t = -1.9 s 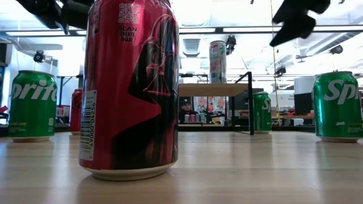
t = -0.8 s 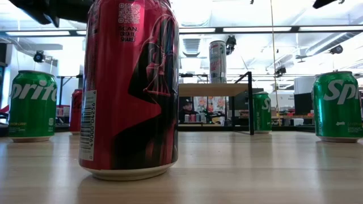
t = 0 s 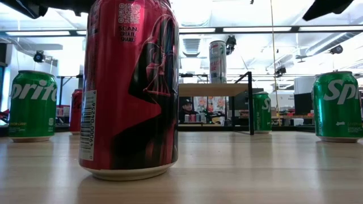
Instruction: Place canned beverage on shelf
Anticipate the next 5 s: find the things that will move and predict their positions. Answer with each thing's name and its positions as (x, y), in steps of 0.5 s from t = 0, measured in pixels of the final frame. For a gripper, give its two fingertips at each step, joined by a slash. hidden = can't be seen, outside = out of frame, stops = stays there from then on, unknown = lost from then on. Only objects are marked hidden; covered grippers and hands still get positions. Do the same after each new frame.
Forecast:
white and pink Celsius can: hidden hidden hidden hidden (316, 34) (247, 25) (231, 31) (228, 29) (229, 28) stops
robot's left gripper: (156, 11)/(159, 0) (161, 7)/outside (163, 10)/outside (166, 9)/outside (170, 14)/outside (202, 16)/(213, 1) (213, 19)/(228, 0) (225, 20)/(240, 5) (231, 16)/(245, 1) (236, 15)/(244, 2) (237, 12)/outside
robot's right gripper: outside/(307, 19) outside/(356, 4) outside outside outside/(302, 4) outside/(248, 10) (232, 1)/(233, 13) outside/(231, 11) outside/(232, 10) outside/(235, 11) outside/(237, 7)

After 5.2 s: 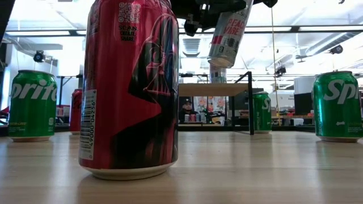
white and pink Celsius can: (231, 26) (231, 25) (224, 31) (217, 36) (222, 53) (223, 58) (221, 59) stops
robot's left gripper: (237, 12)/(244, 0) (236, 13)/(244, 1) (228, 33)/(235, 25) (218, 25)/(224, 16) (222, 43)/(229, 37) (223, 50)/(229, 44) (220, 54)/(227, 46) (219, 57)/(226, 50) (217, 57)/(226, 49) (205, 55)/(215, 52) (167, 51)/(175, 46)
robot's right gripper: outside/(237, 7) outside/(236, 7) (262, 5)/(266, 15) (287, 18)/(286, 31) (292, 20)/(290, 31) (294, 18)/(292, 30) (294, 18)/(292, 30) (299, 15)/(296, 29) (300, 14)/(296, 28) (298, 22)/(295, 34) (305, 31)/(298, 43)

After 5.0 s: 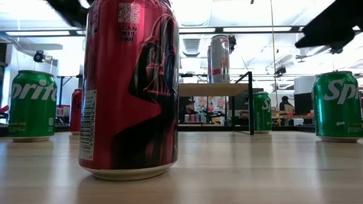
robot's left gripper: (167, 51)/(175, 46) (128, 52)/(134, 45) (106, 44)/(114, 32) (24, 49)/(24, 38) outside outside outside outside outside outside outside
robot's right gripper: (305, 31)/(298, 43) (306, 14)/(295, 28) (305, 9)/(295, 22) outside/(295, 9) outside outside outside outside outside/(292, 2) outside/(292, 7) outside/(291, 1)

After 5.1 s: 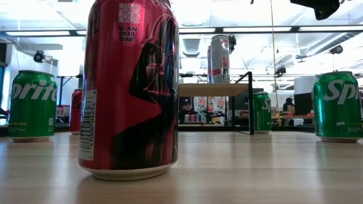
white and pink Celsius can: hidden hidden hidden (1, 79) hidden (199, 39) (235, 31) (254, 15) (269, 12) (277, 11) (255, 25)
robot's left gripper: outside outside outside (16, 31)/(16, 15) (122, 19)/(128, 2) (193, 10)/outside (225, 3)/outside outside outside outside (266, 1)/outside
robot's right gripper: outside outside outside outside outside (258, 2)/(237, 28) (240, 18)/(222, 42) (236, 26)/(226, 42) (262, 1)/(249, 16) (267, 6)/(254, 19) (260, 22)/(248, 36)

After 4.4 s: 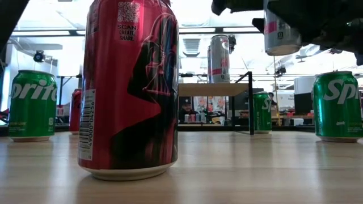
white and pink Celsius can: (282, 9) (260, 22) (237, 36) (215, 50) (224, 53) (224, 55) (220, 57) stops
robot's left gripper: outside outside (215, 31)/(225, 21) (212, 37)/(221, 29) (225, 40)/(234, 34) (223, 43)/(232, 37) (218, 47)/(228, 41) (216, 48)/(226, 43) (208, 33)/(217, 27) (186, 40)/(196, 33) (171, 47)/(178, 36)
robot's right gripper: (266, 6)/(253, 19) (264, 11)/(251, 25) (244, 41)/(239, 54) (256, 30)/(253, 43) (272, 20)/(267, 33) (274, 26)/(268, 39) (274, 27)/(268, 39) (274, 27)/(268, 39) (273, 40)/(271, 50) (280, 58)/(278, 67) (273, 66)/(275, 75)

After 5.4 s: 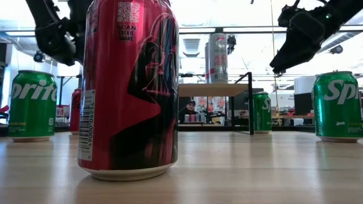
robot's left gripper: (169, 45)/(175, 34) (161, 38)/(167, 25) (150, 39)/(155, 28) (136, 32)/(139, 23) (128, 32)/(130, 24) (134, 46)/(142, 42) (141, 42)/(149, 38) (135, 53)/(140, 49) (114, 49)/(122, 45) (99, 79)/(111, 78) (96, 89)/(110, 87)
robot's right gripper: (271, 66)/(274, 71) (277, 80)/(283, 80) (277, 82)/(283, 82) (268, 90)/(277, 93) (273, 87)/(281, 91) (260, 70)/(265, 78) (258, 63)/(260, 73) (255, 55)/(258, 65) (254, 55)/(257, 63) (244, 43)/(248, 51) (229, 51)/(234, 56)

